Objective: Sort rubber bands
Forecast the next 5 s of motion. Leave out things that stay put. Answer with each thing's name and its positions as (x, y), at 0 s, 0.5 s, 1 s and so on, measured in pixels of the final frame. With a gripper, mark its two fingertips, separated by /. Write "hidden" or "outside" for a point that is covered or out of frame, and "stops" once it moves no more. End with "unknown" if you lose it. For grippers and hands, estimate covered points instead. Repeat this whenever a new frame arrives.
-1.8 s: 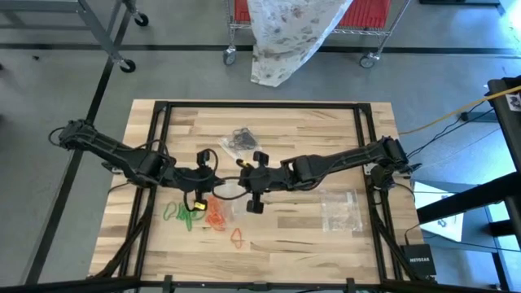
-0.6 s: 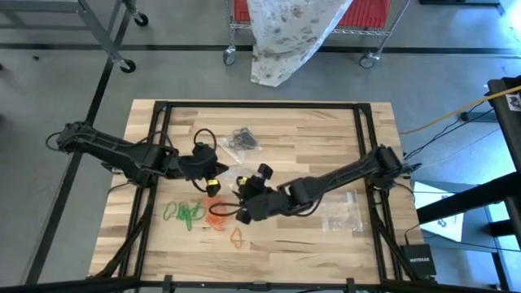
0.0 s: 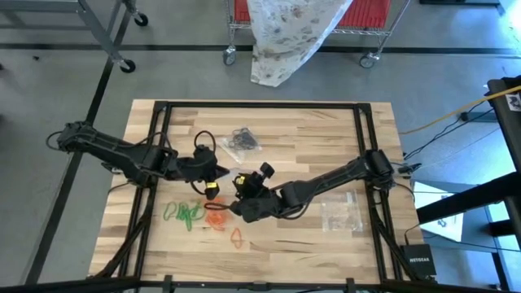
clear plastic zip bag: (240, 181) (241, 180) (243, 179) (243, 180) (241, 183) (239, 190) (237, 197) (236, 201) (233, 202) (230, 217) (238, 216)
robot's left gripper: (229, 172)/(229, 172) (229, 175)/(229, 175) (231, 177)/(231, 177) (230, 178)/(230, 178) (230, 178)/(230, 180) (214, 171)/(213, 180) (218, 188)/(216, 197) (229, 189)/(227, 199) (229, 194)/(229, 195) (228, 176)/(228, 176) (227, 188)/(227, 190)
robot's right gripper: (234, 180)/(240, 174) (236, 177)/(241, 171) (234, 176)/(239, 170) (235, 174)/(235, 174) (236, 179)/(236, 179) (235, 187)/(235, 187) (231, 198)/(231, 198) (231, 199)/(231, 199) (230, 199)/(230, 199) (231, 209)/(231, 209) (236, 210)/(236, 210)

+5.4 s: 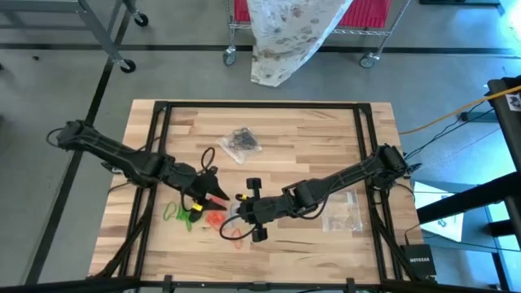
robot's left gripper: (229, 200)/(226, 209) (226, 203)/(222, 212) (228, 202)/(225, 211) (234, 204)/(232, 213) (236, 207)/(235, 212) (239, 194)/(239, 194) (241, 184)/(241, 184) (234, 196)/(234, 196) (232, 203)/(229, 212) (230, 208)/(227, 217) (237, 210)/(234, 218)
robot's right gripper: (235, 211)/(235, 211) (237, 210)/(237, 210) (237, 210)/(237, 210) (238, 211)/(238, 211) (237, 209)/(237, 209) (237, 212)/(237, 212) (239, 238)/(239, 238) (242, 230)/(242, 230) (242, 221)/(242, 221) stops

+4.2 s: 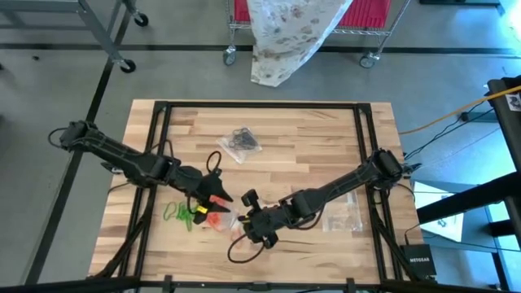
clear plastic zip bag: (229, 221) (229, 220) (229, 219) (225, 219) (214, 220) (204, 221) (199, 221) (201, 219) (205, 214) (208, 210) (208, 210)
robot's left gripper: (232, 201)/(230, 210) (233, 210)/(229, 219) (237, 207)/(237, 210) (244, 179)/(244, 179) (235, 188)/(235, 188) (221, 198)/(221, 198) (209, 212)/(209, 212) (218, 200)/(218, 200) (220, 195)/(220, 195) stops
robot's right gripper: (242, 221)/(242, 221) (241, 219)/(241, 219) (241, 219)/(241, 219) (233, 236)/(233, 236) (249, 218)/(249, 218) (251, 212)/(251, 212) (244, 214)/(244, 214) (227, 214)/(227, 204) stops

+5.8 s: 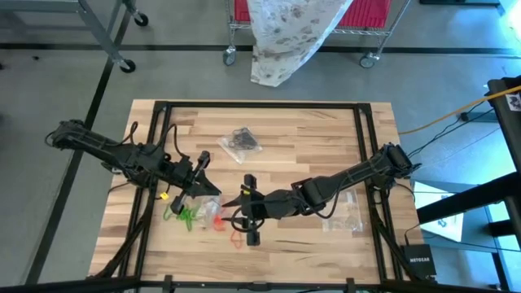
clear plastic zip bag: (208, 210) (208, 210) (209, 210) (209, 210) (208, 210) (209, 210) (209, 210) (212, 210) (214, 210) (215, 209) (218, 208)
robot's right gripper: (223, 219)/(222, 208) (223, 213)/(224, 202) (223, 207)/(224, 197) (228, 212)/(228, 201) (224, 216)/(224, 205) (224, 213)/(224, 202) (223, 212)/(224, 201) (224, 212)/(224, 201) (229, 216)/(229, 204) (228, 213)/(229, 201) (229, 209)/(230, 198)

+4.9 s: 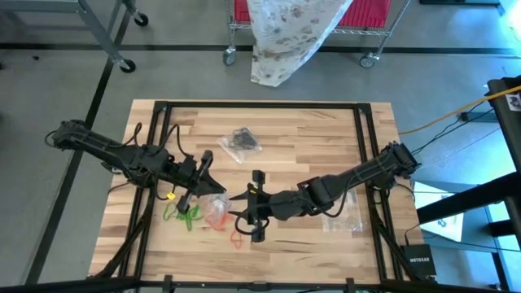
clear plastic zip bag: (217, 208) (226, 204) (235, 200) (242, 195) (238, 186) (235, 178) (235, 173) (238, 170) (240, 166) (241, 172) (240, 180)
robot's left gripper: (226, 192)/(226, 192) (225, 193)/(225, 193) (238, 191)/(238, 191) (252, 181)/(252, 181) (252, 176)/(254, 181) (238, 179)/(239, 186) (237, 171)/(238, 178) (239, 175)/(240, 181) (239, 177)/(240, 184) (242, 182)/(243, 189) (236, 173)/(237, 181)
robot's right gripper: (229, 210)/(230, 199) (229, 207)/(230, 196) (249, 206)/(250, 196) (278, 189)/(281, 182) (278, 187)/(281, 180) (265, 190)/(267, 182) (261, 179)/(264, 172) (254, 180)/(256, 172) (242, 183)/(243, 175) (241, 181)/(242, 173) (247, 186)/(248, 179)

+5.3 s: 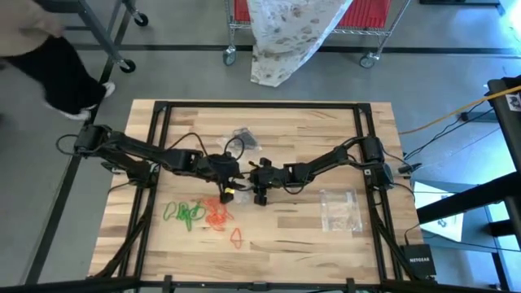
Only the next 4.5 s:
clear plastic zip bag: (240, 186) (238, 180) (238, 182) (238, 181) (239, 181) (241, 181) (243, 176) stops
robot's left gripper: (244, 180)/(245, 187) (222, 182)/(223, 189) (234, 178)/(235, 186) (225, 179)/(227, 186) (228, 181)/(230, 189) (236, 186)/(237, 193) (237, 187)/(238, 194) (236, 173)/(238, 181) stops
robot's right gripper: (247, 186)/(248, 179) (247, 185)/(248, 178) (247, 186)/(248, 179) (247, 186)/(248, 179) (244, 183)/(246, 176) (241, 181)/(243, 174) (252, 168)/(256, 162) stops

